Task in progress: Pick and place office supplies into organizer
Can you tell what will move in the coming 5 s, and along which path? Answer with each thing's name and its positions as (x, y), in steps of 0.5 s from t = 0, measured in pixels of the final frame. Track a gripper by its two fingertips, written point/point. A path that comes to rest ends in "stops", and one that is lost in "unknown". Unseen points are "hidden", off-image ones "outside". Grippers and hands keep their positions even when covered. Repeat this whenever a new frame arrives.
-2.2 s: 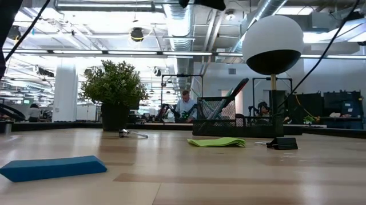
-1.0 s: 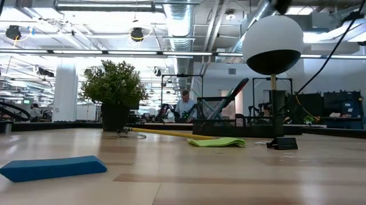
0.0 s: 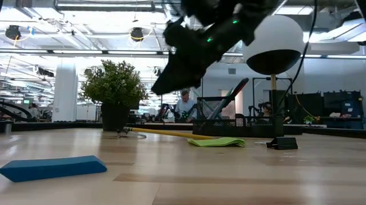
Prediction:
yellow pencil: (173, 134) (173, 134) (173, 134) (173, 134) hidden (208, 36) (205, 61) (203, 94) (201, 99) (197, 96) (204, 98)
robot's right gripper: (154, 89)/(156, 92) (154, 108)/(159, 110) (149, 137)/(156, 136) (152, 148)/(155, 147) (155, 75)/(156, 76) (197, 5)/(198, 5) (200, 49)/(200, 49) (192, 75)/(193, 75) (188, 80)/(190, 80) (191, 90)/(193, 91) (194, 80)/(194, 81)

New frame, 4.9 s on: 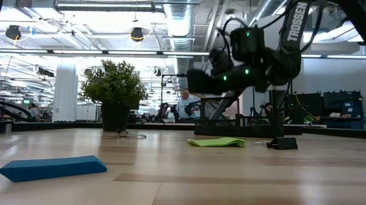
robot's left gripper: outside outside outside (172, 36)/(172, 36) (179, 94)/(179, 94) (177, 75)/(177, 75) (175, 80)/(180, 75) (175, 83)/(182, 77) (179, 92)/(187, 87) (183, 89)/(190, 83) (187, 87)/(193, 81)
robot's right gripper: (194, 88)/(194, 88) (197, 39)/(197, 39) outside outside outside outside stops

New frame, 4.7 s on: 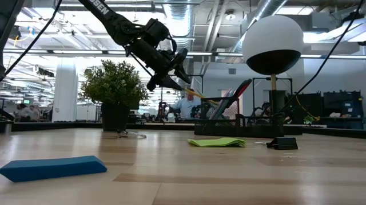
robot's left gripper: (183, 89)/(190, 83) (189, 85)/(194, 80) (197, 74)/(199, 73) (202, 70)/(202, 70) (204, 76)/(205, 75) (204, 71)/(208, 69) outside outside outside outside (121, 72)/(123, 68)

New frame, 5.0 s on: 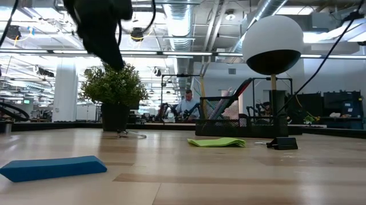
silver binder clip: (131, 134) (131, 134) (131, 134) (131, 134) (131, 134) (131, 134) (131, 134) (132, 134) hidden hidden (224, 114)
robot's left gripper: (121, 72)/(123, 68) (135, 87)/(137, 82) (128, 103)/(129, 99) (119, 121)/(115, 118) (121, 121)/(116, 119) (125, 133)/(122, 132) (124, 146)/(122, 146) (122, 147)/(121, 147) (178, 95)/(182, 92) (210, 76)/(215, 74) (226, 102)/(230, 104)

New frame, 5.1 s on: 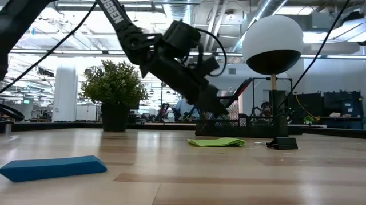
robot's left gripper: (223, 111)/(227, 114) (227, 101)/(233, 104) (233, 67)/(235, 63) outside outside outside outside outside outside stops
robot's right gripper: outside outside outside outside outside (320, 86)/(334, 93) (283, 119)/(296, 122) (277, 129)/(300, 132) (273, 148)/(299, 149) (270, 148)/(295, 149) (263, 147)/(288, 149)

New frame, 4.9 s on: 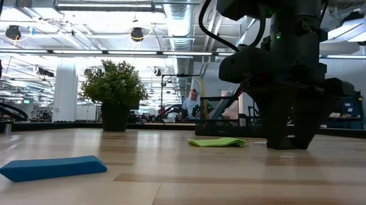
black binder clip: (281, 143) (260, 129) (240, 114) (223, 102) hidden hidden hidden hidden hidden hidden hidden
green sticky notes: (217, 142) (217, 142) (217, 142) (217, 142) (217, 142) (217, 142) (207, 143) (189, 143) (183, 143) stops
robot's right gripper: (266, 147)/(291, 149) (264, 146)/(283, 148) (232, 112)/(247, 116) (215, 104)/(228, 106) (215, 107)/(230, 109) (214, 86)/(225, 94) (227, 139)/(241, 141) (184, 137)/(201, 144) (181, 137)/(198, 145) (189, 141)/(199, 145) (192, 139)/(193, 139)

